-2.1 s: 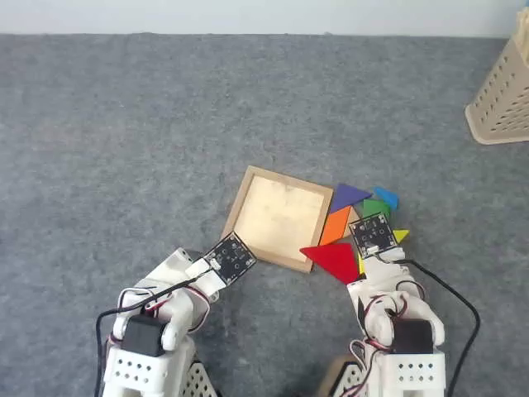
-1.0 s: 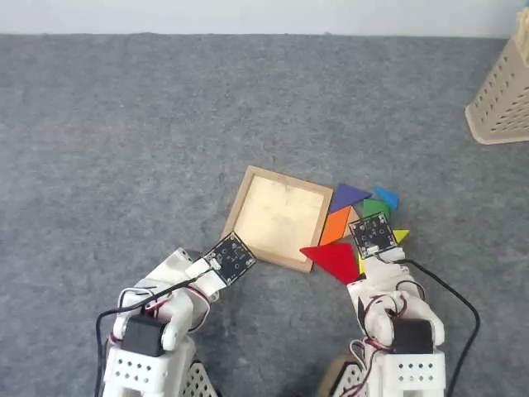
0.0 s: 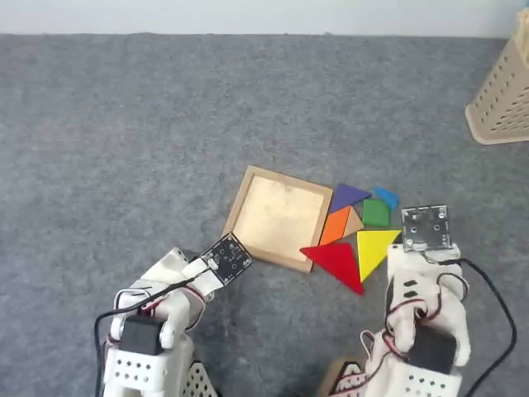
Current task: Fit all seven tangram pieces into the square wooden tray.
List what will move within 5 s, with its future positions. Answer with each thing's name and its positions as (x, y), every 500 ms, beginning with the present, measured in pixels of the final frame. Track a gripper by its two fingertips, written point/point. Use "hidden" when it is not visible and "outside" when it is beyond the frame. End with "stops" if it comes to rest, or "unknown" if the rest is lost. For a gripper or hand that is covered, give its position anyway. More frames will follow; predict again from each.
large red triangle: (337, 261) (337, 261) (337, 261) hidden (333, 252) (325, 238) (318, 231) (307, 226) (306, 225) (305, 223) (289, 201)
right gripper: (400, 265)/(407, 266) (357, 250)/(366, 246) (333, 266)/(347, 252) (328, 267)/(344, 249) (331, 257)/(344, 243) (329, 244)/(339, 233) (322, 229)/(332, 218) (303, 218)/(312, 208) (301, 224)/(310, 214) (298, 230)/(308, 220) (285, 203)/(294, 195)

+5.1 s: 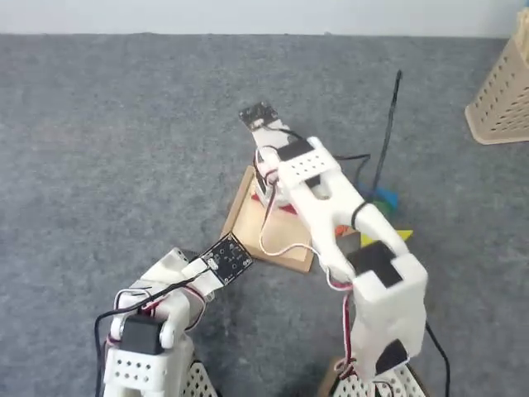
right gripper: (282, 198)/(291, 189) (287, 190)/(296, 182) (292, 183)/(301, 175) (303, 186)/(312, 179) (308, 192)/(317, 186) (307, 202)/(317, 197) (302, 205)/(312, 200) (304, 210)/(313, 204) (313, 219)/(323, 214) (317, 223)/(326, 219) (322, 222)/(331, 218)

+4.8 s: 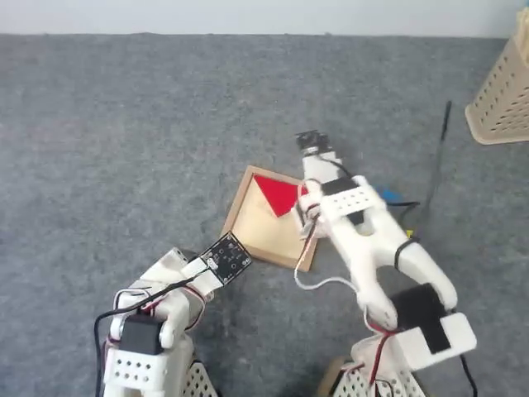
large red triangle: (284, 194) (284, 194) (284, 194) (283, 194) (283, 194) (284, 195) (284, 196) (281, 206) (287, 215) stops
square wooden tray: (277, 218) (277, 218) (277, 218) (277, 218) (277, 218) (278, 219) (279, 219) (284, 232) (293, 240) stops
orange parallelogram: hidden (336, 218) hidden hidden hidden hidden hidden hidden hidden (349, 207) (349, 206)
right gripper: (316, 224)/(325, 219) (331, 220)/(340, 216) (312, 232)/(321, 227) (317, 229)/(326, 224) (330, 218)/(339, 213) (320, 225)/(329, 220) (311, 232)/(320, 227) (325, 231)/(334, 226) (335, 231)/(344, 226) (359, 220)/(368, 217) (366, 224)/(376, 222)

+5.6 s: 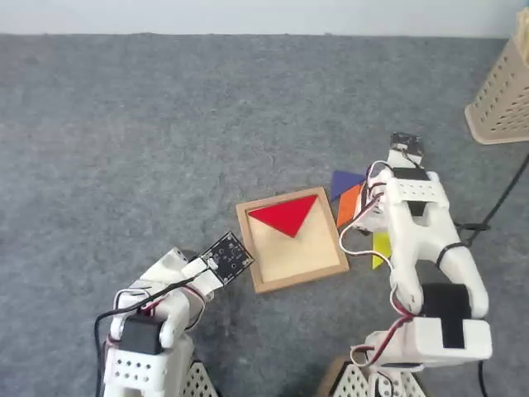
large yellow triangle: (389, 236) (395, 235) (413, 239) (429, 244) (444, 249) (447, 251) (433, 246) (419, 242) (370, 243) (312, 244) (317, 237)
right gripper: (374, 228)/(385, 228) (379, 227)/(393, 228) (391, 231)/(411, 233) (408, 236)/(427, 242) (426, 241)/(443, 250) (431, 241)/(448, 251) (417, 235)/(434, 241) (403, 228)/(421, 231) (349, 235)/(364, 230) (285, 245)/(297, 231) (295, 236)/(310, 225)

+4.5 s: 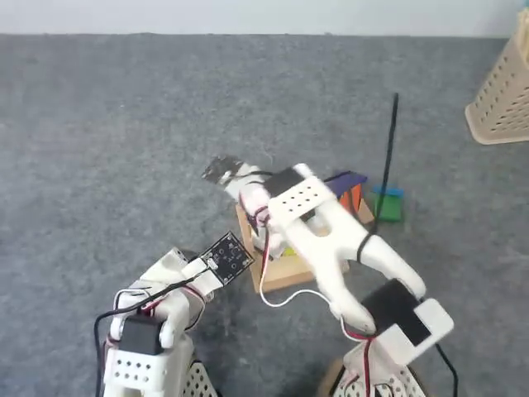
large yellow triangle: (312, 244) (317, 237) (320, 231) (320, 231) (318, 231) (313, 231) stops
right gripper: (285, 245)/(297, 231) (295, 236)/(310, 225) (303, 230)/(321, 221) (302, 232)/(321, 222) (295, 237)/(316, 223) (290, 236)/(311, 221) (299, 224)/(318, 213) (308, 217)/(326, 208) (322, 210)/(340, 203) (353, 208)/(371, 204) (362, 229)/(380, 224)

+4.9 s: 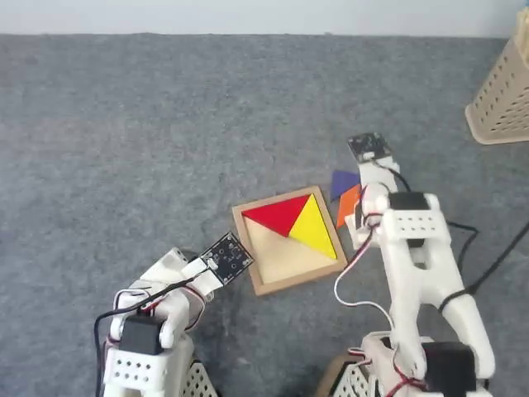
orange parallelogram: (349, 206) (349, 206) (349, 206) (349, 206) (349, 206) (349, 206) (349, 207) (351, 206) (353, 205) (355, 203) (364, 203)
right gripper: (362, 228)/(380, 223) (361, 232)/(379, 227) (369, 222)/(387, 219) (377, 213)/(395, 210) (378, 205)/(396, 202) (357, 200)/(374, 193) (347, 202)/(363, 192) stops

